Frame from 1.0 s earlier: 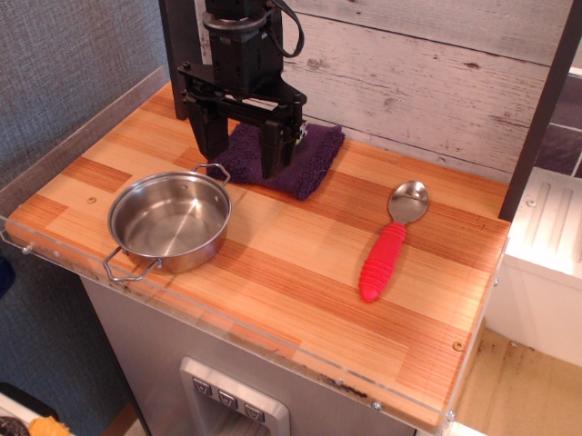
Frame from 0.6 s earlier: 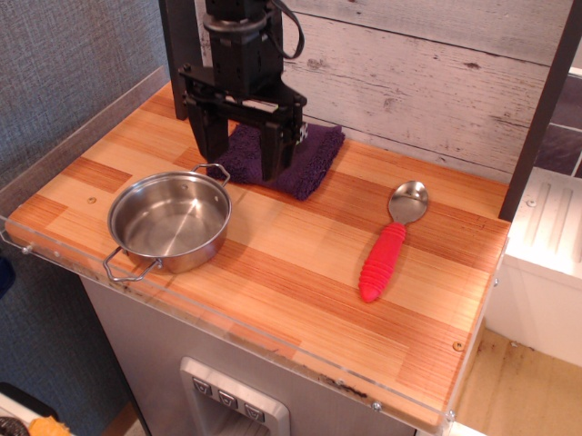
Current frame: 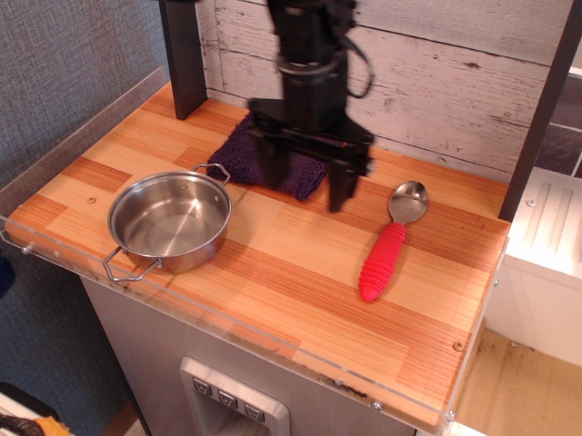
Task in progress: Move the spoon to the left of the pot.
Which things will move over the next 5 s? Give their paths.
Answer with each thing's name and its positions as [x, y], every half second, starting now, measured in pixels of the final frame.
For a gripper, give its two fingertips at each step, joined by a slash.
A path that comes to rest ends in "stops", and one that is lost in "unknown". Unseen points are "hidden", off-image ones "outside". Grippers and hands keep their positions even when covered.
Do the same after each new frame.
red-handled spoon: [393, 239] [393, 239] [393, 239] [386, 237] [379, 234] [252, 179] [125, 124] [99, 152] [90, 166] stops
black robot gripper: [275, 188]/[335, 211] [335, 197]/[398, 221] [357, 228]/[416, 260] [360, 234]/[403, 257] [362, 241]/[390, 253] [237, 184]/[263, 195] [113, 127]/[135, 137] [85, 155]/[107, 165] [77, 170]/[98, 179] [99, 148]/[131, 160] [121, 126]/[164, 141]

